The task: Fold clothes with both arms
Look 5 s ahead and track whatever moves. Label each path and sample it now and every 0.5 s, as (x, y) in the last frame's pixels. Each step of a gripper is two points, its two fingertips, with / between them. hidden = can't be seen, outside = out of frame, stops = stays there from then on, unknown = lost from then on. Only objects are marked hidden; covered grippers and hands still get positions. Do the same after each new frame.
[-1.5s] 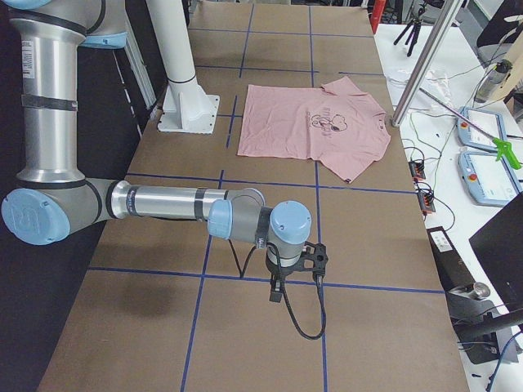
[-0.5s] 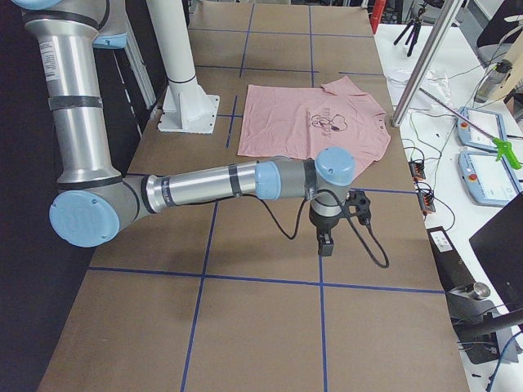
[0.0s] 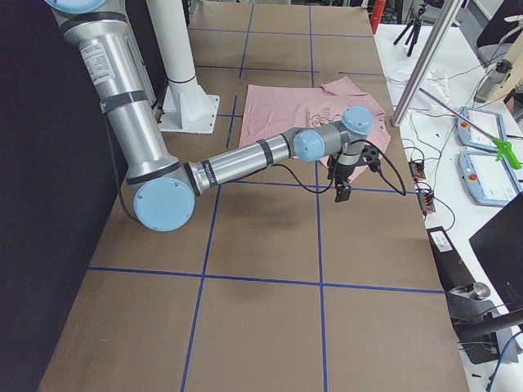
robot's left gripper: outside outside/(318, 4) outside/(320, 5) stops
robot's right gripper: (331, 180)/(338, 201) (348, 172)/(354, 192) (350, 168)/(355, 186) (348, 168)/(354, 184) (346, 172)/(352, 187) (345, 174)/(350, 188) (347, 179)/(348, 184) (350, 173)/(350, 173) (350, 144)/(350, 144) (348, 129)/(348, 129) (345, 126)/(348, 131)

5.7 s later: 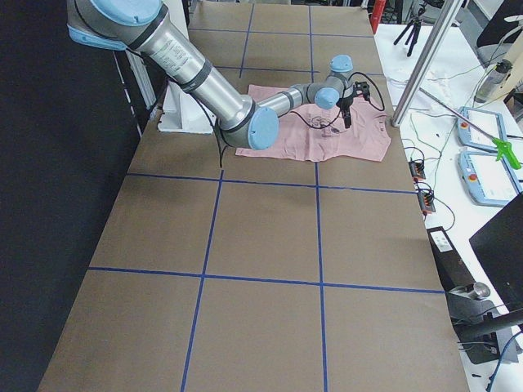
robot's left gripper: (331, 0)/(327, 6) (333, 27)/(333, 33) (340, 52)/(342, 60) (345, 66)/(346, 75) (347, 71)/(348, 80) (345, 75)/(346, 83) (345, 77)/(346, 83) (348, 79)/(348, 79) (349, 84)/(349, 84) (349, 100)/(350, 101) (348, 101)/(350, 104)
robot's right gripper: (343, 113)/(347, 127) (336, 108)/(335, 123) (325, 123)/(324, 140) (321, 137)/(321, 155) stops

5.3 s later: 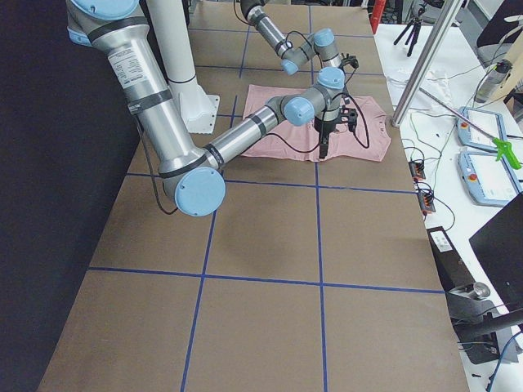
robot's left gripper: (343, 98)/(347, 104) (322, 84)/(325, 90) (303, 66)/(303, 72) (298, 66)/(299, 72) (297, 67)/(298, 73) (296, 68)/(297, 74) (296, 68)/(296, 75) (296, 68)/(296, 75) (296, 68)/(296, 74) (283, 72)/(285, 78) (260, 77)/(265, 84)
robot's right gripper: (321, 140)/(321, 158) (300, 139)/(299, 157) (271, 134)/(267, 150) (248, 134)/(243, 149) (243, 141)/(238, 156) (243, 145)/(237, 160) (244, 146)/(239, 160) (243, 151)/(240, 157) (242, 152)/(242, 152) (244, 146)/(243, 147) (246, 144)/(246, 144)

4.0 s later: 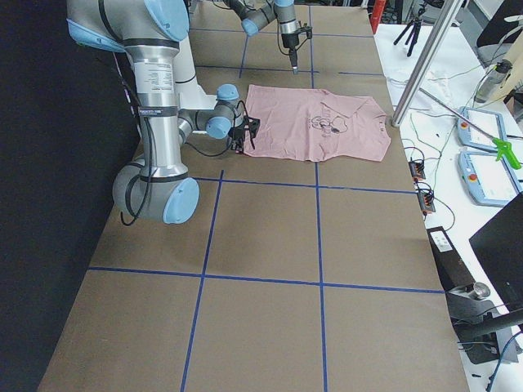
pink t-shirt: (315, 124) (315, 124) (316, 124) (316, 124) (316, 124) (316, 124) (316, 124) (316, 124) (316, 124) (307, 122) (296, 120)
robot's left gripper: (296, 68)/(296, 74) (285, 72)/(287, 78) (262, 76)/(266, 84) (255, 81)/(260, 90) (253, 80)/(258, 89) (249, 82)/(254, 91) (249, 85)/(252, 91) (250, 88)/(251, 89) (251, 87)/(251, 87) (250, 87)/(250, 87) (238, 84)/(239, 84)
robot's right gripper: (242, 152)/(242, 152) (243, 147)/(243, 147) (246, 144)/(246, 144) (247, 143)/(247, 144) (247, 143)/(247, 143) (247, 143)/(247, 143) (247, 143)/(247, 143) (247, 143)/(247, 143) (247, 143)/(247, 143) (246, 141)/(246, 141) (238, 136)/(237, 136)

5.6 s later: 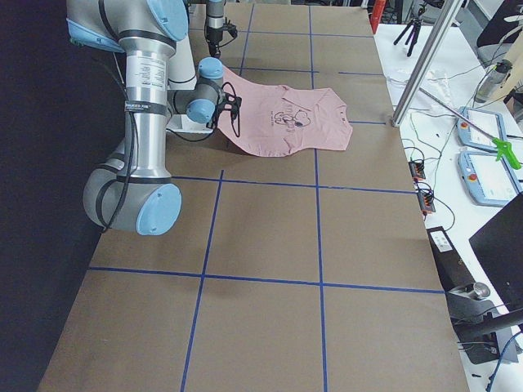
pink t-shirt: (283, 118) (288, 119) (296, 119) (304, 118) (308, 118) stops
robot's left gripper: (215, 67)/(215, 67) (234, 63)/(234, 63) (277, 65)/(277, 65) (307, 68)/(307, 68) (317, 75)/(317, 75) (321, 78)/(321, 78) (323, 78)/(323, 78) (322, 77)/(324, 79) (319, 71)/(327, 76) (317, 65)/(325, 69) (316, 65)/(323, 69)
robot's right gripper: (216, 128)/(216, 128) (234, 117)/(233, 117) (285, 117)/(285, 117) (321, 124)/(321, 124) (337, 137)/(337, 137) (342, 142)/(342, 143) (342, 138)/(342, 138) (339, 137)/(337, 143) (331, 128)/(327, 145) (308, 135)/(303, 152) (295, 142)/(289, 158)

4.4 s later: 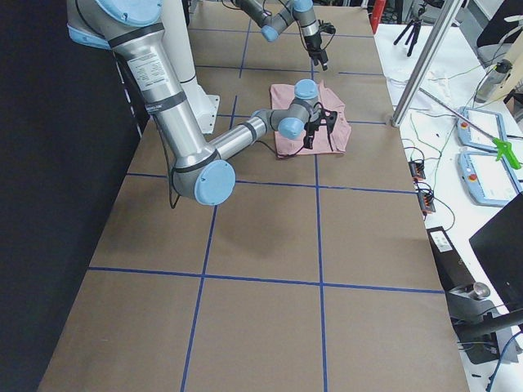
pink t-shirt: (309, 120) (309, 120) (309, 120) (309, 120) (309, 120) (305, 123) (293, 133) (265, 146) (257, 148) (253, 148) (252, 149)
robot's left gripper: (317, 66)/(325, 70) (316, 65)/(323, 69) (315, 64)/(323, 68) (315, 64)/(323, 68) (315, 64)/(322, 68) (315, 64)/(323, 68) (315, 64)/(323, 68) (314, 64)/(322, 68) (308, 66)/(315, 70) (275, 79)/(283, 84) (254, 96)/(263, 104)
robot's right gripper: (315, 132)/(309, 149) (297, 141)/(292, 157) (291, 142)/(286, 158) (288, 143)/(283, 158) (286, 150)/(284, 157) (283, 152)/(283, 152) (263, 157)/(263, 158) (211, 160)/(211, 160) (202, 150)/(199, 157) (238, 134)/(232, 152) (263, 126)/(258, 146)

